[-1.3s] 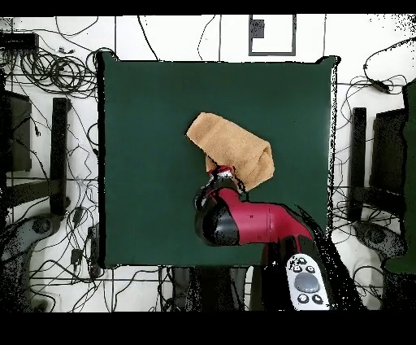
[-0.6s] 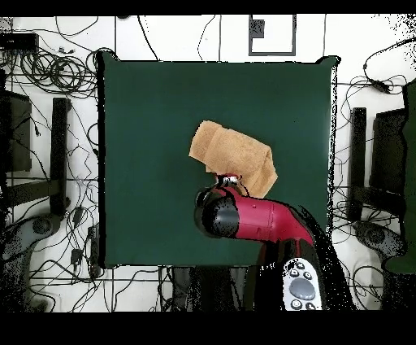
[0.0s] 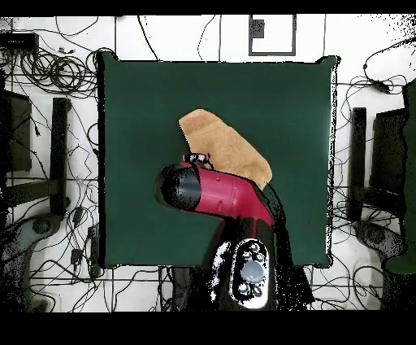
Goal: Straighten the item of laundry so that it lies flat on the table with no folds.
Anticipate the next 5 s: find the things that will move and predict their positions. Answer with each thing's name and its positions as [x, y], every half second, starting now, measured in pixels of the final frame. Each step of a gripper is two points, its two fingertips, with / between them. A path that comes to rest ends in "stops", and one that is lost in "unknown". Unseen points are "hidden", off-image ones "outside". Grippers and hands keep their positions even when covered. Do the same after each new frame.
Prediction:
orange towel: [223, 150] [217, 145] [211, 140] [207, 136] [201, 135] [191, 134] [177, 127] [167, 122] [177, 125] [215, 134] [253, 150]
robot gripper: [200, 161]/[204, 161] [185, 146]/[189, 147] [179, 136]/[183, 138] [173, 127]/[177, 129] [165, 126]/[169, 128] [151, 131]/[155, 133] [137, 123]/[141, 125] [127, 115]/[131, 117] [144, 121]/[148, 123] [210, 148]/[212, 148] [266, 179]/[268, 175]

